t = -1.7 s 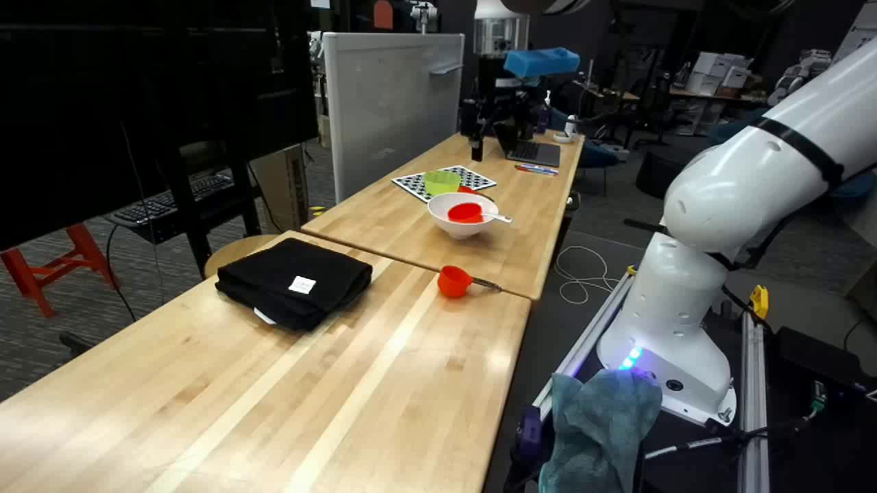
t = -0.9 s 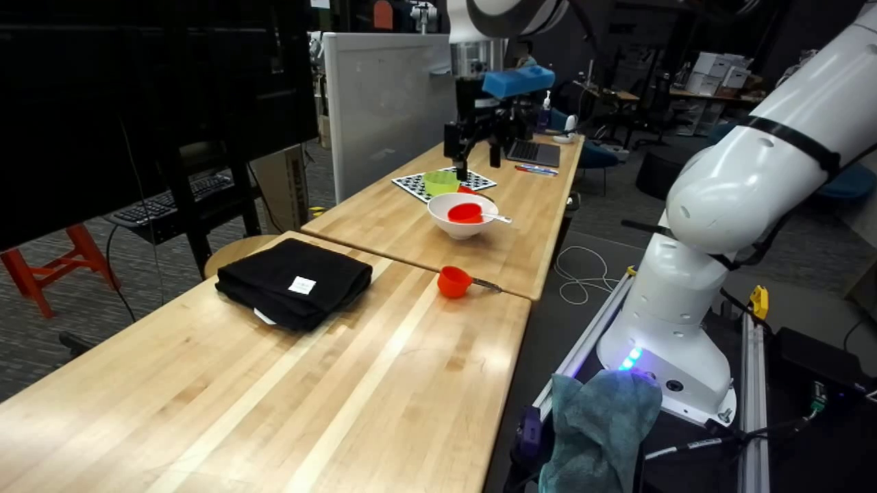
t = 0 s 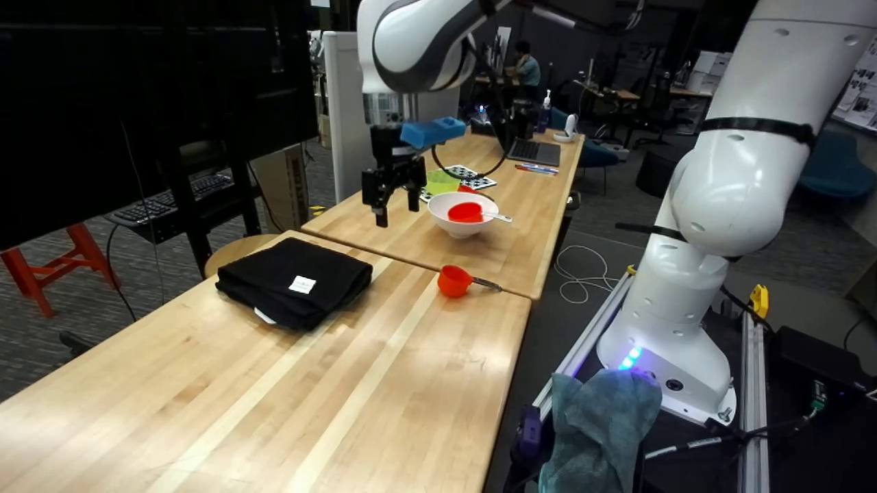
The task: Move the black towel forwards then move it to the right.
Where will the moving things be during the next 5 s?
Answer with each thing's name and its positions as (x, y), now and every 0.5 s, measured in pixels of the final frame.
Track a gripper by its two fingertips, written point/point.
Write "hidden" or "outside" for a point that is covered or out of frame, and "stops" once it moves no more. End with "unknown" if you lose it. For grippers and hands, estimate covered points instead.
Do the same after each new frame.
black towel: (293, 282) (293, 282) (293, 282) (285, 286) (275, 291) (272, 292) (265, 291) (257, 285) (251, 272) (244, 273) (255, 293)
gripper: (412, 213)/(384, 227) (371, 241)/(341, 258) (347, 261)/(318, 278) (333, 271)/(314, 283) (315, 276)/(313, 277) (312, 274)/(312, 274) (302, 258)/(301, 258) (285, 230)/(285, 231) (275, 189)/(275, 190) (250, 182)/(250, 182) (259, 196)/(258, 196)

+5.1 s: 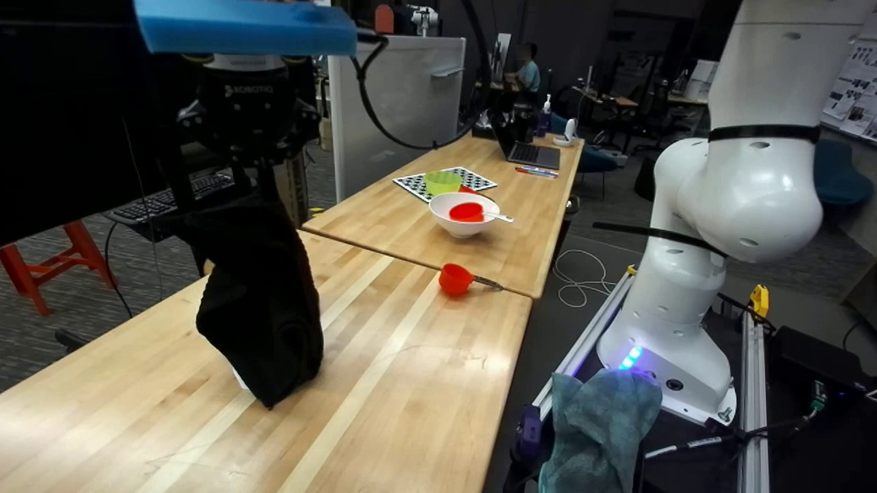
black towel: (259, 300) (313, 307) (342, 317) (367, 325) (372, 325) (377, 326) (386, 316) (396, 300) (404, 285) (414, 272) (420, 263)
red measuring cup with metal handle: (460, 282) (460, 282) (460, 282) (460, 282) (460, 282) (460, 282) (460, 281) (464, 275) (469, 270) (474, 266) (480, 264)
gripper: (271, 195)/(270, 195) (358, 215)/(358, 215) (396, 247)/(396, 247) (403, 265)/(403, 265) (408, 289)/(407, 289) (413, 298)/(412, 299) (414, 287)/(414, 287) (417, 269)/(417, 269) (426, 252)/(426, 252) (438, 233)/(437, 233) (447, 217)/(447, 217)

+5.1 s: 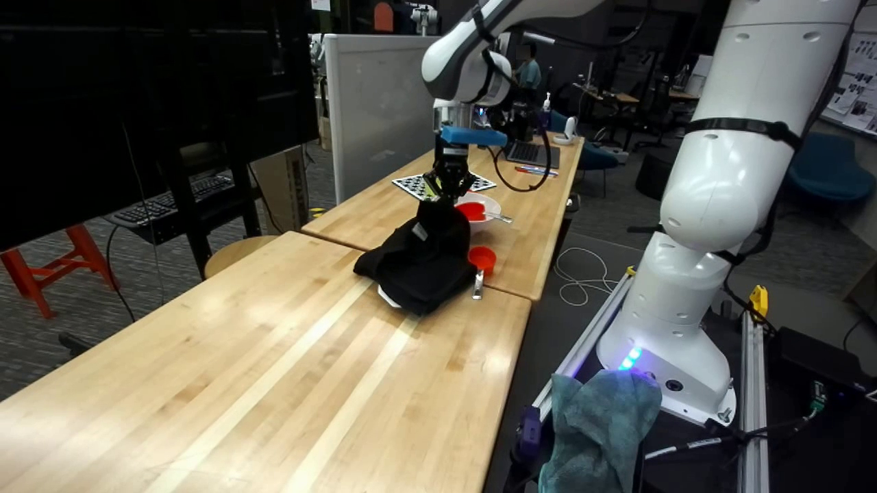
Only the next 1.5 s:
gripper: (448, 215)/(448, 215) (454, 210)/(447, 210) (456, 199)/(432, 201) (450, 179)/(414, 183)

